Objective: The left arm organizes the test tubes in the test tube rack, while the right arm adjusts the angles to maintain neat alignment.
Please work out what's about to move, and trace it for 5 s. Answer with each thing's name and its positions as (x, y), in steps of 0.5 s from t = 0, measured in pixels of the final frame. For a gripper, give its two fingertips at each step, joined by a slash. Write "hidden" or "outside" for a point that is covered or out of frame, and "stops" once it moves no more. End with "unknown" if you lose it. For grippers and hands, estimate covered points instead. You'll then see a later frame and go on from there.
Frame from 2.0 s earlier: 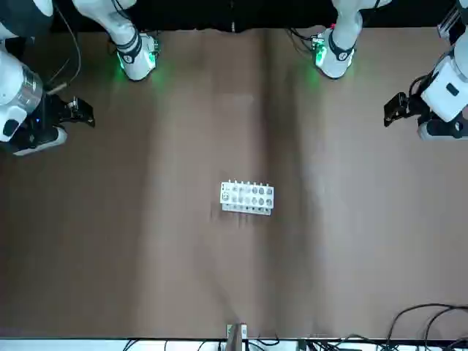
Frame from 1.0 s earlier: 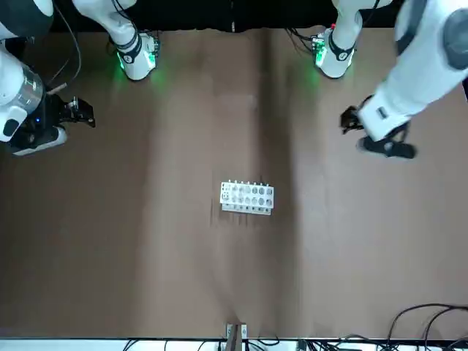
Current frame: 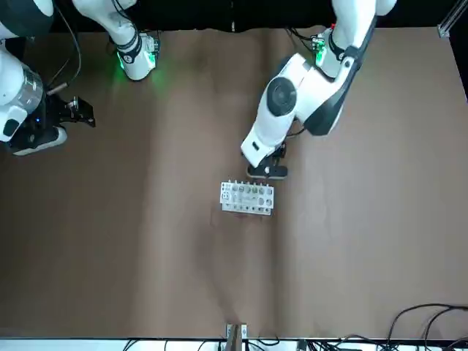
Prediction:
left gripper: (94, 127)/(94, 122) (94, 127)/(94, 122) (94, 127)/(94, 122) (91, 126)/(91, 121) (87, 125)/(88, 121) (76, 123)/(77, 118) stops
right gripper: (248, 160)/(256, 162) (236, 177)/(246, 179) (238, 184)/(249, 185) (239, 185)/(250, 186) (240, 185)/(250, 186) (240, 185)/(250, 186) (240, 186)/(250, 187) (240, 187)/(250, 188) stops

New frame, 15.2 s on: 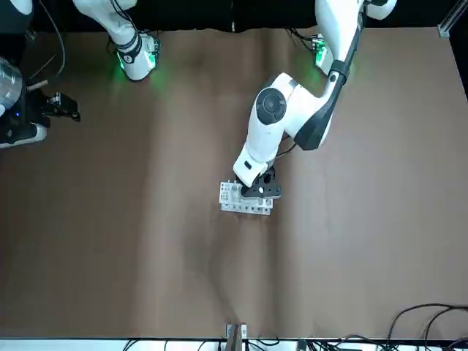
left gripper: (80, 121)/(80, 117) (81, 121)/(81, 117) (82, 121)/(82, 117) (83, 121)/(83, 116) (83, 121)/(83, 116) (83, 120)/(83, 116) (83, 120)/(83, 116) (83, 120)/(83, 116) (83, 120)/(83, 116) (87, 119)/(87, 115) (108, 119)/(108, 115)
right gripper: (245, 184)/(249, 185) (246, 184)/(250, 184) (246, 185)/(250, 186) (245, 185)/(250, 186) (245, 185)/(249, 185) (245, 186)/(249, 187) (245, 188)/(249, 188) (245, 188)/(249, 189) (245, 189)/(249, 190) (245, 189)/(251, 190) (259, 182)/(268, 184)

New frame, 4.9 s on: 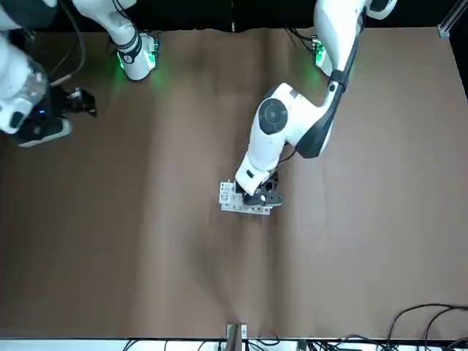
left gripper: (96, 117)/(96, 113) (142, 124)/(143, 120) (188, 133)/(189, 129) (223, 150)/(225, 147) (258, 167)/(261, 166) (264, 188)/(267, 186) (261, 195)/(265, 194) (256, 197)/(260, 197) (255, 197)/(259, 196) stops
right gripper: (245, 189)/(254, 191) (298, 161)/(304, 166) (347, 135)/(350, 143) (374, 127)/(375, 134) (400, 120)/(401, 124) (401, 131)/(403, 136) (397, 136)/(399, 141) (391, 137)/(393, 142) stops

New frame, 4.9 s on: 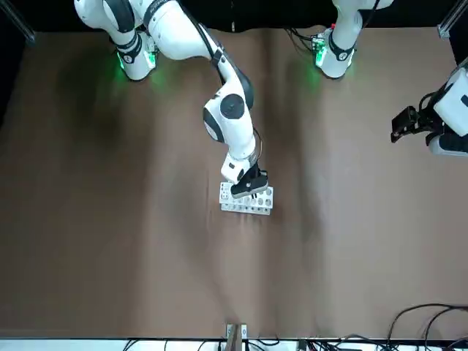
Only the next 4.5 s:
left gripper: (253, 199)/(256, 198) (251, 199)/(254, 198) (247, 195)/(250, 194) (240, 186)/(244, 185) (233, 177)/(237, 176) (211, 166)/(214, 165) (159, 163)/(162, 161) (108, 168)/(111, 165) (85, 162)/(87, 159) (84, 149)/(86, 146)

